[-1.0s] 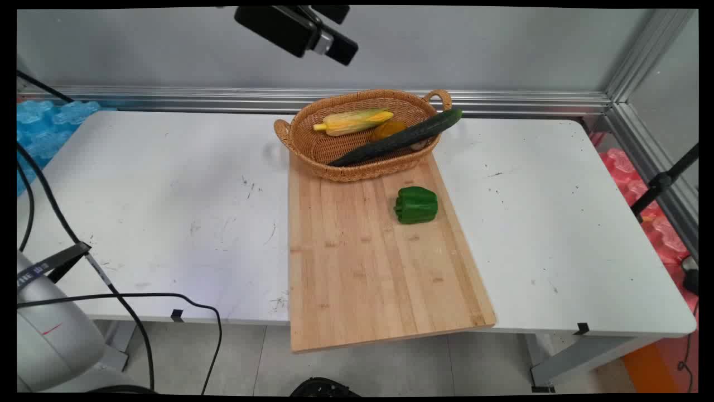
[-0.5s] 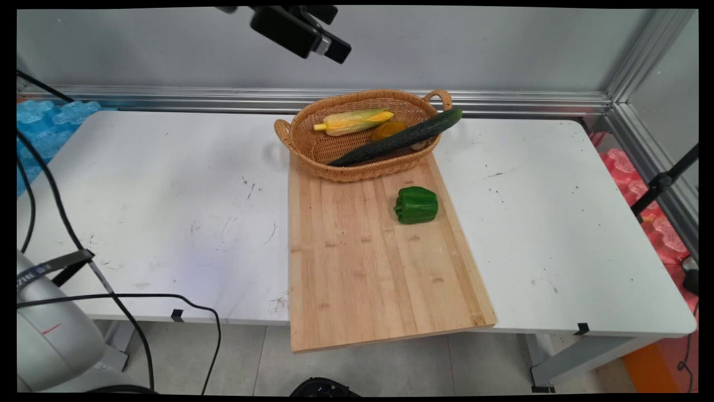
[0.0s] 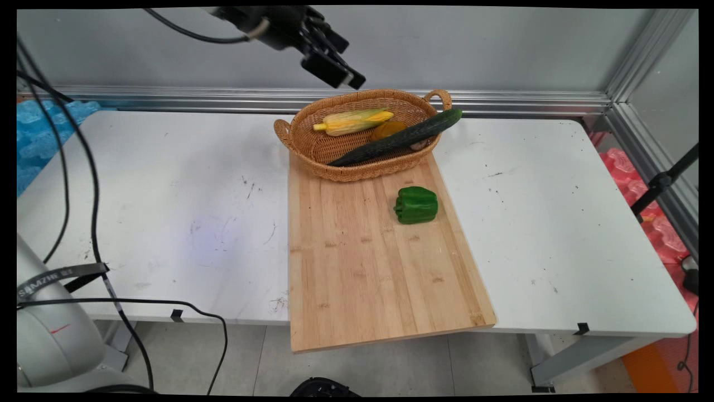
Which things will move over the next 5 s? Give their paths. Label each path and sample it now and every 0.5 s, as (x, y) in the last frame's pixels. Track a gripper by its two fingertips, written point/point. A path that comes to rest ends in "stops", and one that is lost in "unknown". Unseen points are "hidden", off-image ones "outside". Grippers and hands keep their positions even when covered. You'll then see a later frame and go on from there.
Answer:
dark green cucumber: (399, 138) (399, 138) (399, 138) (399, 138) (401, 129) (403, 119) (405, 108) (420, 114) (434, 125) (435, 175) (419, 231)
black robot gripper: (360, 85)/(345, 48) (369, 109)/(357, 73) (382, 133)/(368, 103) (384, 151)/(373, 128) (384, 143)/(375, 123) (385, 134)/(377, 117) (385, 125)/(378, 111) (393, 132)/(388, 116) (400, 143)/(397, 126) (391, 186)/(392, 167) (375, 237)/(379, 217)

